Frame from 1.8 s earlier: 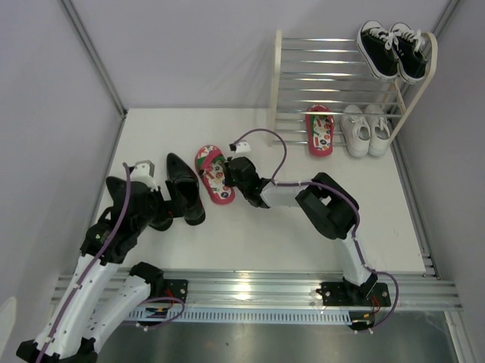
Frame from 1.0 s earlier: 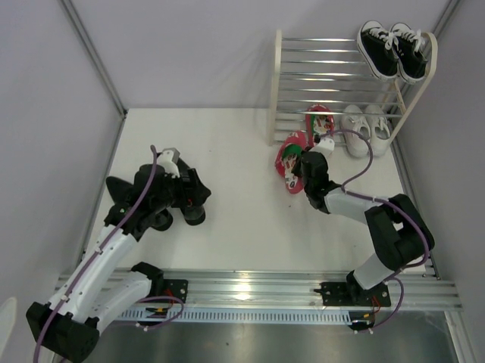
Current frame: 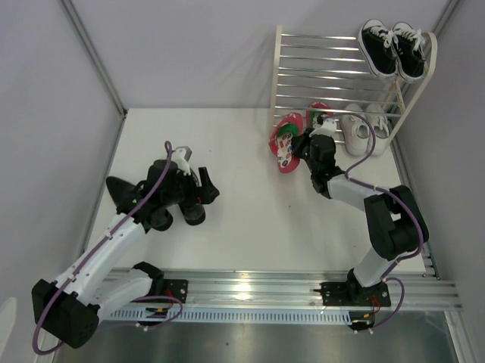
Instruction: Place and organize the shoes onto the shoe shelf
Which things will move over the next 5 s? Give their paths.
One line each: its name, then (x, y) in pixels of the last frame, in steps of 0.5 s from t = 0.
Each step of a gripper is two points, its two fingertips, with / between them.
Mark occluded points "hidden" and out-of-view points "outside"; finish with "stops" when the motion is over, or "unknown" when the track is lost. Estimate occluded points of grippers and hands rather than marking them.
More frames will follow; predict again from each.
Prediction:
red patterned flip-flop: (286, 142) (291, 136) (292, 129) (293, 125) stops
robot's right gripper: (294, 138)/(294, 138) (299, 130)/(299, 130) (297, 122)/(297, 122) (299, 122)/(299, 122) (301, 119)/(301, 119) (296, 118)/(308, 122) (298, 121)/(315, 125) (297, 130)/(307, 132) (295, 131)/(305, 133) (294, 117)/(316, 120) (317, 143)/(335, 148)

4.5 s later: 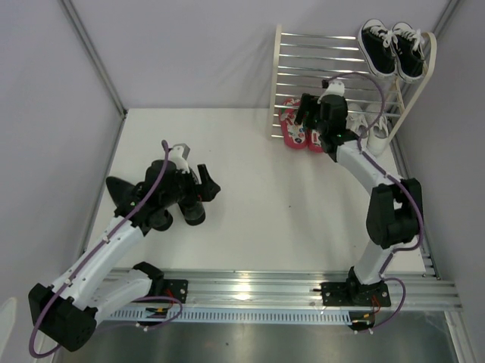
black leather loafer: (186, 189) (186, 189) (186, 189) (186, 189) (186, 189) (185, 190) (198, 183) (246, 142) (292, 80) (329, 42) (332, 46)
robot's left gripper: (196, 188)/(219, 188) (201, 191)/(224, 191) (176, 194)/(203, 188) (132, 212)/(155, 194) (137, 208)/(162, 194) (137, 210)/(163, 197) (140, 209)/(167, 198) (163, 196)/(187, 189) (183, 178)/(207, 173) (201, 148)/(224, 148) (254, 101)/(275, 112)
robot's right gripper: (299, 112)/(321, 115) (318, 152)/(335, 157) (279, 166)/(303, 168) (209, 193)/(232, 189) (187, 199)/(210, 195) (192, 197)/(198, 196) (214, 196)/(214, 196) (264, 155)/(264, 155) (311, 92)/(312, 92) (348, 51)/(348, 51) (347, 63)/(347, 63)

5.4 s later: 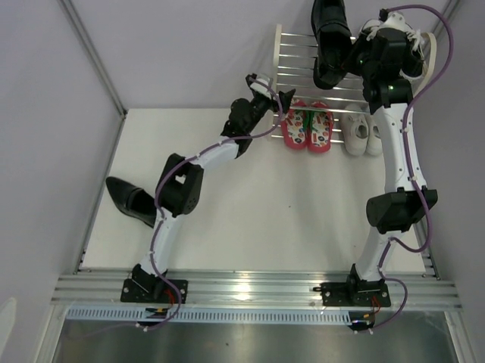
red patterned flip-flop: (294, 123) (294, 123) (296, 125) (298, 130) (302, 136) stops
black leather loafer: (331, 38) (336, 38) (341, 43) (344, 46) (342, 46) (346, 47) (337, 58) stops
robot's left gripper: (273, 78)/(295, 89) (280, 78)/(296, 84) (281, 83)/(288, 86) (283, 93)/(289, 96) (288, 99)/(294, 102) (286, 95)/(293, 98) (286, 95)/(293, 98) (286, 95)/(293, 98) (284, 93)/(294, 98) (290, 99)/(300, 106) (272, 113)/(286, 121)
robot's right gripper: (345, 53)/(345, 53) (349, 54)/(349, 54) (351, 59)/(351, 59) (355, 61)/(356, 61) (357, 61)/(357, 61) (360, 62)/(360, 62) (353, 48)/(371, 55) (349, 42)/(375, 50) (342, 60)/(372, 63) (342, 77)/(372, 79) (340, 75)/(363, 78)

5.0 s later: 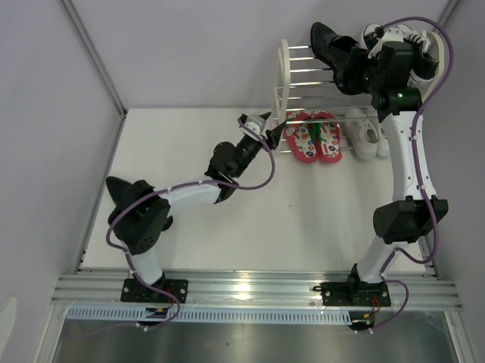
black leather loafer: (139, 203) (139, 203) (139, 203) (139, 203) (139, 203) (139, 203) (143, 201) (174, 182) (225, 164) (251, 181) (251, 183)
robot's left gripper: (272, 113)/(286, 121) (225, 107)/(245, 112) (196, 137)/(221, 138) (144, 172)/(171, 160) (122, 227)/(138, 204) (132, 228)/(141, 207) (142, 216)/(144, 213) (167, 194)/(167, 194) (225, 187)/(225, 187) (247, 194)/(247, 194) (247, 195)/(247, 195)
robot's right gripper: (340, 75)/(363, 78) (341, 73)/(364, 78) (335, 73)/(362, 79) (331, 73)/(367, 75) (243, 161)/(267, 150) (242, 174)/(266, 163) (253, 175)/(279, 165) (291, 166)/(319, 163) (298, 174)/(326, 172) (293, 186)/(319, 183) (276, 215)/(296, 198)

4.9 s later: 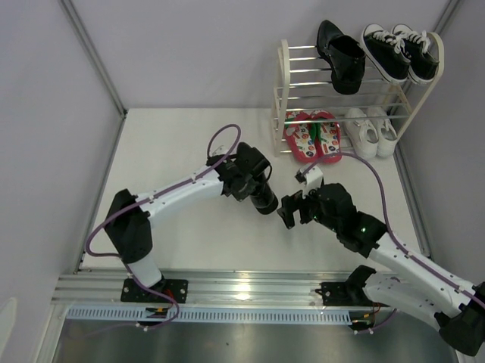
black leather loafer: (252, 181) (250, 188) (249, 189) (247, 188) (243, 186) (255, 174) (265, 157) (277, 102) (304, 40) (312, 43) (309, 51)
robot's left gripper: (247, 191)/(247, 191) (249, 199)/(249, 199) (252, 201)/(252, 201) (253, 200)/(253, 200) (248, 199)/(251, 197) (217, 202)/(233, 182) (183, 221)/(196, 200) (189, 221)/(203, 201) (191, 219)/(206, 201) (186, 216)/(201, 198) (183, 214)/(199, 195)
robot's right gripper: (278, 210)/(300, 196) (269, 218)/(287, 198) (255, 211)/(274, 192) (254, 208)/(274, 192) (252, 205)/(268, 192) (262, 206)/(279, 195) (259, 170)/(279, 159) (264, 129)/(288, 114) (306, 52)/(334, 46) (301, 58)/(327, 53) (300, 65)/(324, 60)

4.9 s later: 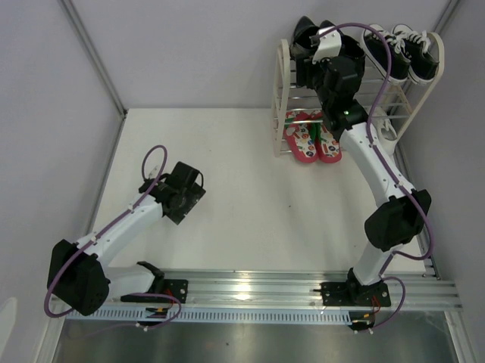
robot's left gripper: (183, 214)/(199, 196) (182, 213)/(197, 194) (182, 212)/(198, 194) (182, 212)/(198, 194) (191, 187)/(212, 176) (195, 176)/(216, 169) (196, 177)/(217, 170) (195, 177)/(217, 170) (194, 180)/(216, 173) (188, 172)/(212, 168) (157, 134)/(187, 140)
robot's right gripper: (301, 65)/(325, 59) (301, 63)/(325, 60) (299, 70)/(324, 67) (300, 46)/(334, 41) (359, 40)/(397, 41) (352, 66)/(385, 64) (341, 69)/(367, 67) (340, 67)/(360, 67) (331, 66)/(350, 66) (335, 62)/(367, 62) (377, 101)/(414, 106)

